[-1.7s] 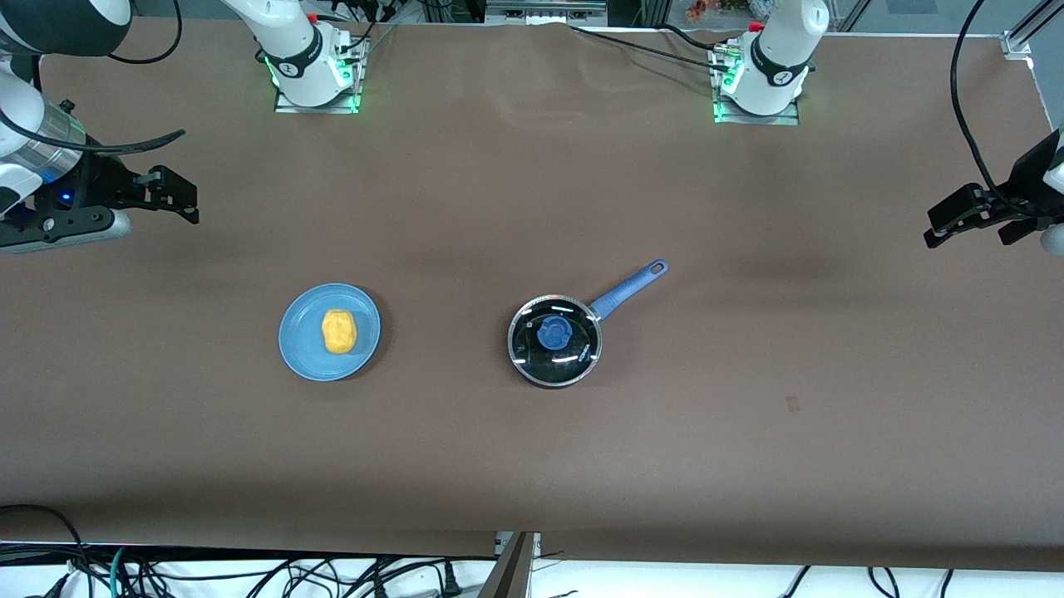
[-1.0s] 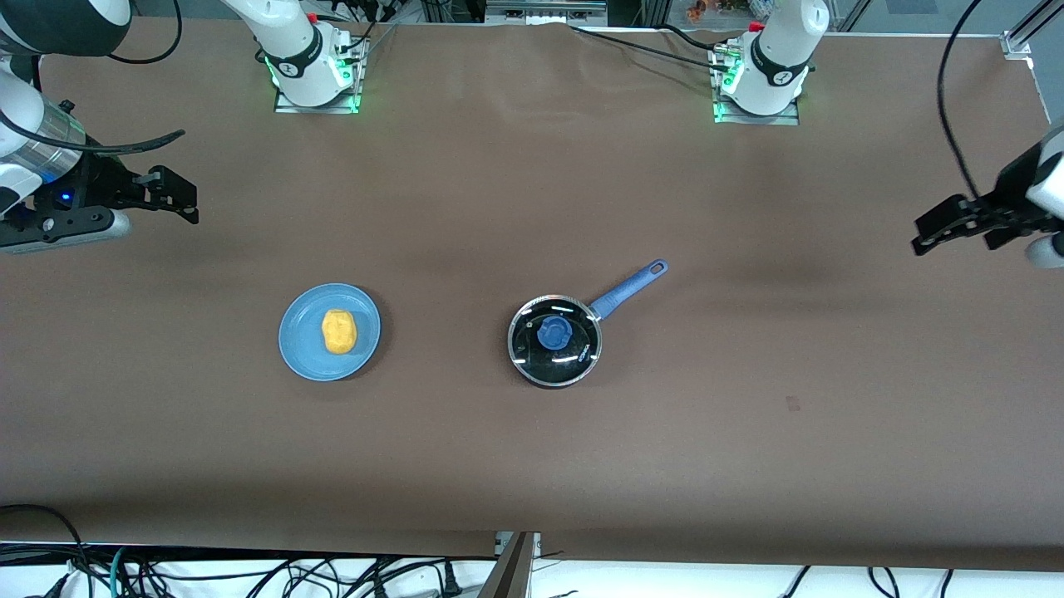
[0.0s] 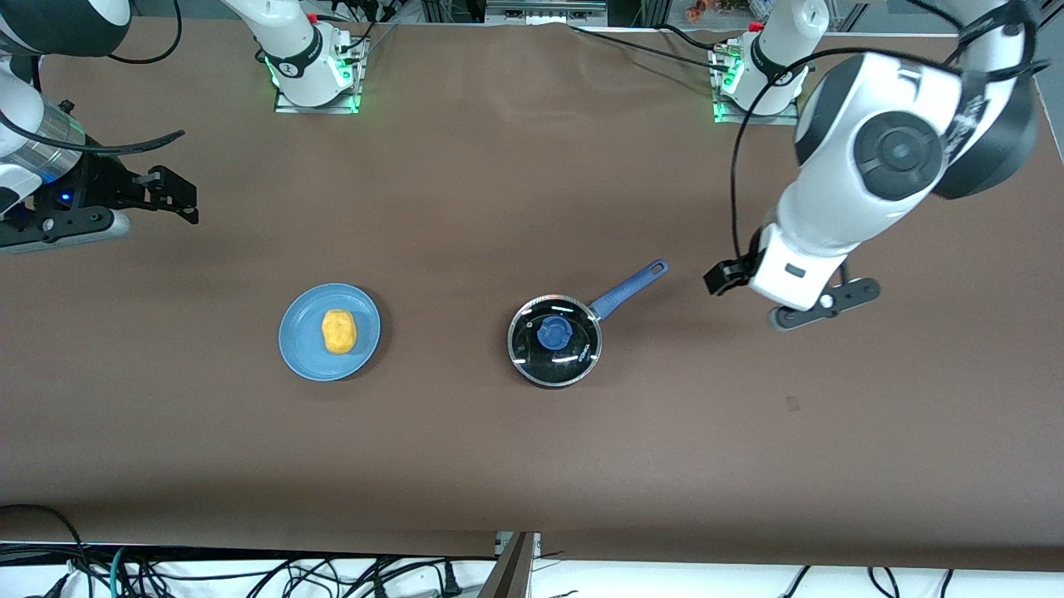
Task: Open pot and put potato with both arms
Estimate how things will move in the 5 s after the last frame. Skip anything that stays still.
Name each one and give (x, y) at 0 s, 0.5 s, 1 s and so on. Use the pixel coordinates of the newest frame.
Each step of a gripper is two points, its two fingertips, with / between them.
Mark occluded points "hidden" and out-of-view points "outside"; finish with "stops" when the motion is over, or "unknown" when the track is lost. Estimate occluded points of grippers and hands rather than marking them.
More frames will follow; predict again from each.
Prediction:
robot's left gripper: (720, 288)/(776, 269) (682, 305)/(734, 284) (650, 326)/(695, 299) (619, 343)/(655, 308) (572, 343)/(603, 307) (562, 360)/(589, 321) (554, 365)/(578, 325) (548, 364)/(571, 323) (540, 356)/(564, 318) stops
robot's right gripper: (127, 229)/(193, 219) (127, 229)/(193, 219) (127, 229)/(193, 219) (127, 229)/(193, 219) (127, 229)/(193, 219) (127, 230)/(193, 219) (126, 231)/(192, 221) (127, 236)/(191, 227) (141, 244)/(202, 234) (133, 234)/(196, 224) (174, 255)/(230, 245)

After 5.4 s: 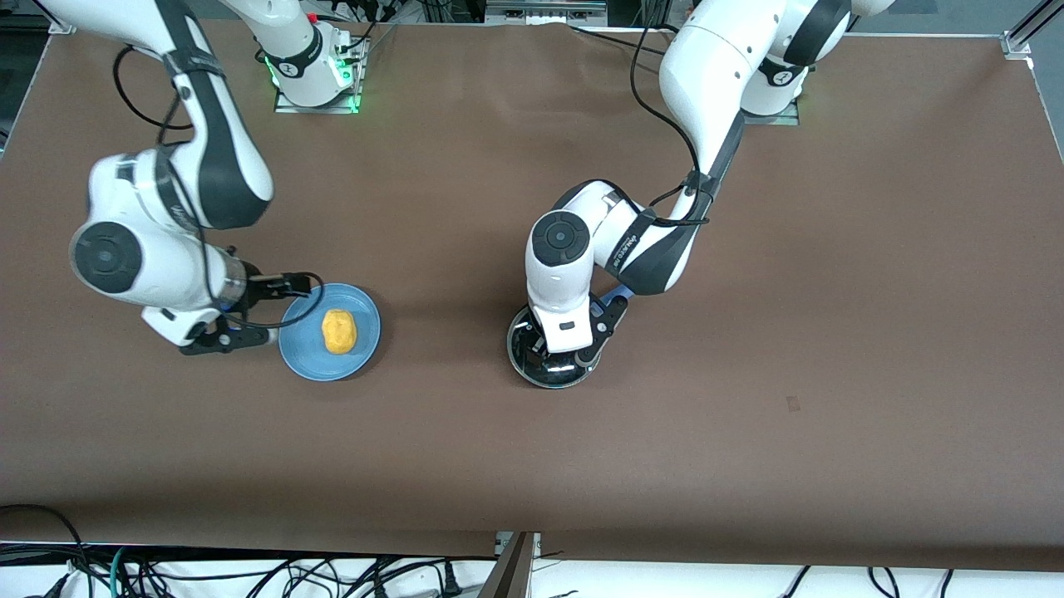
glass lid with blue knob: (554, 341) (558, 342) (567, 345) (589, 346) (634, 340) (717, 333) (809, 326) (850, 326) (858, 306) (844, 302) (822, 304)
yellow potato: (339, 331) (339, 331) (339, 331) (340, 331) (349, 328) (399, 316) (517, 298) (541, 318) (552, 330) (538, 331) (538, 328)
robot's left gripper: (548, 353)/(564, 330) (553, 353)/(565, 335) (560, 355)/(573, 337) (580, 357)/(593, 339) (619, 351)/(636, 333) (709, 339)/(731, 323) (798, 332)/(824, 321) (845, 333)/(871, 326) (844, 308)/(868, 304) (835, 304)/(858, 300) (813, 304)/(836, 301)
robot's right gripper: (250, 299)/(301, 292) (295, 323)/(341, 320) (313, 333)/(357, 331) (319, 335)/(360, 333) (328, 335)/(354, 334) (380, 317)/(406, 322) (515, 294)/(539, 307) (516, 314)/(547, 333) (447, 331)/(492, 345) (335, 307)/(389, 313) (221, 226)/(279, 228)

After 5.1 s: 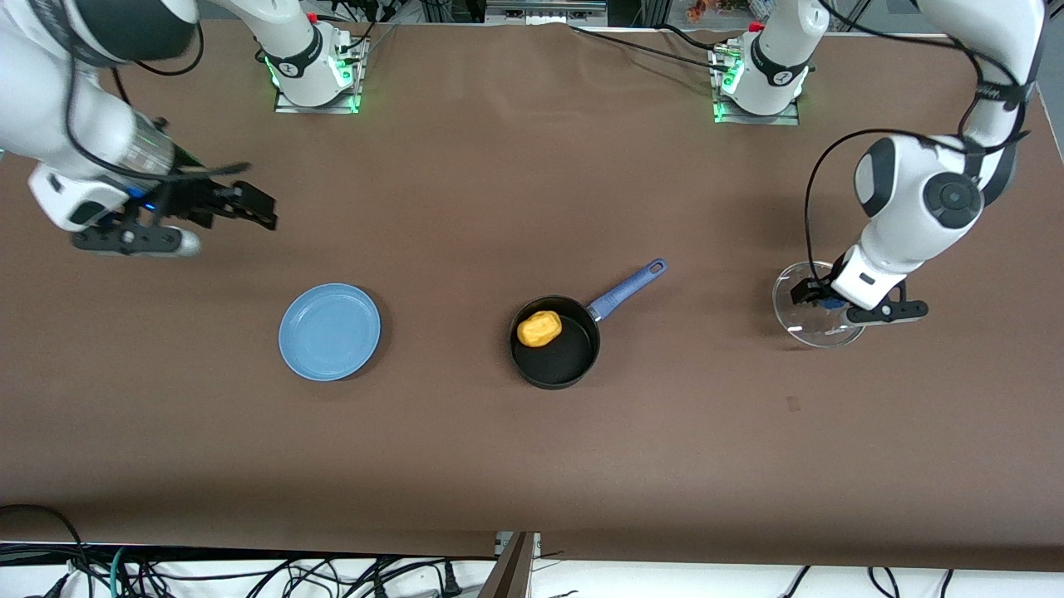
glass lid with blue knob: (820, 304) (798, 319) stops
robot's left gripper: (811, 306)/(833, 303) (790, 323)/(810, 321) (784, 325)/(811, 322) (783, 332)/(821, 328) (796, 337)/(835, 332) (819, 333)/(861, 328) (848, 314)/(895, 307) (867, 292)/(918, 284) (873, 257)/(935, 250) (886, 248)/(952, 243) (896, 250)/(965, 247)
robot's right gripper: (211, 221)/(269, 223) (168, 199)/(229, 199) (158, 197)/(219, 195) (142, 199)/(204, 196) (124, 205)/(190, 203) (129, 213)/(195, 211) stops

